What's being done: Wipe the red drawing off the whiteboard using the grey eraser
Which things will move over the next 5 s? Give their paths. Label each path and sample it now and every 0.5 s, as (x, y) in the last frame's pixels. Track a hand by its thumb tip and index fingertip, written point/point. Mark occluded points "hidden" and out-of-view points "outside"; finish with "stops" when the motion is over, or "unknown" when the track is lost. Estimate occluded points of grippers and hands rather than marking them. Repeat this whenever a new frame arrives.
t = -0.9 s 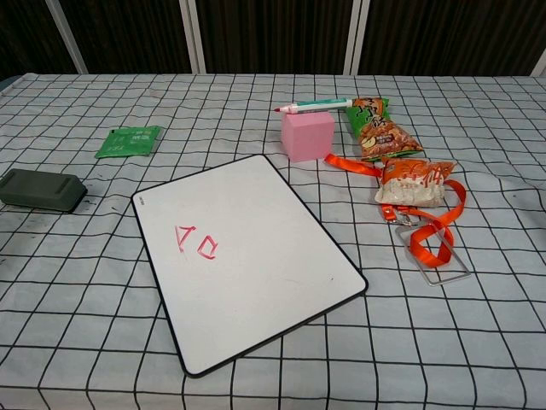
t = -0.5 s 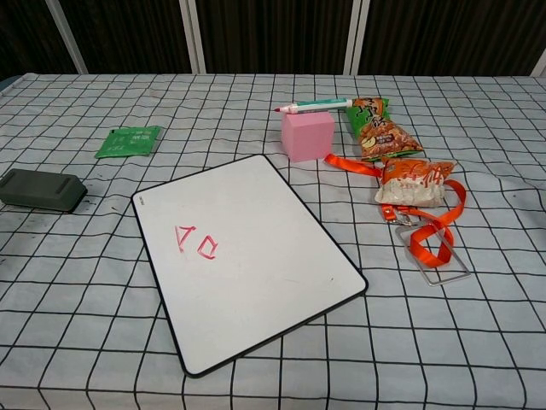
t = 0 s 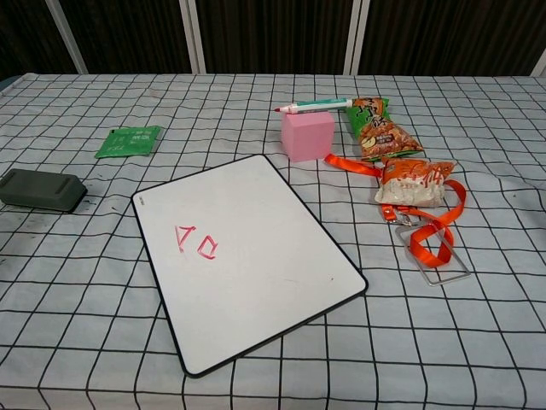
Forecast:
grey eraser: (42, 190) (42, 190) (42, 190) (42, 190) (42, 190) (42, 190) (42, 189) (43, 189) (45, 189) (68, 161) (140, 162)
five-fingered robot hand: outside outside (0, 137)/(10, 92) (0, 163)/(30, 125) (12, 191)/(47, 151) (21, 202)/(51, 166) (25, 199)/(46, 171) (26, 198)/(45, 172) (28, 199)/(47, 172) (51, 171)/(70, 144) (123, 170)/(142, 144)

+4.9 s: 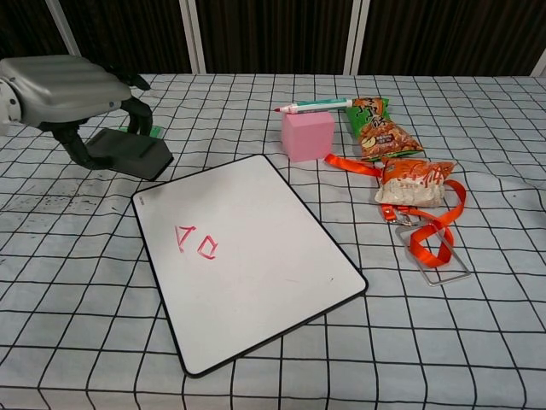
grey eraser: (129, 153) (183, 199) (195, 205) (195, 224) (194, 235) (197, 240) (209, 217) (173, 166) (78, 142) (25, 163) (35, 180)
five-fingered robot hand: (112, 161)/(131, 135) (166, 207)/(186, 179) (180, 213)/(197, 184) (177, 231)/(197, 202) (175, 241)/(198, 213) (176, 245)/(202, 217) (188, 225)/(211, 196) (154, 176)/(174, 146) (62, 155)/(82, 123) (8, 175)/(26, 146) (11, 194)/(37, 157)

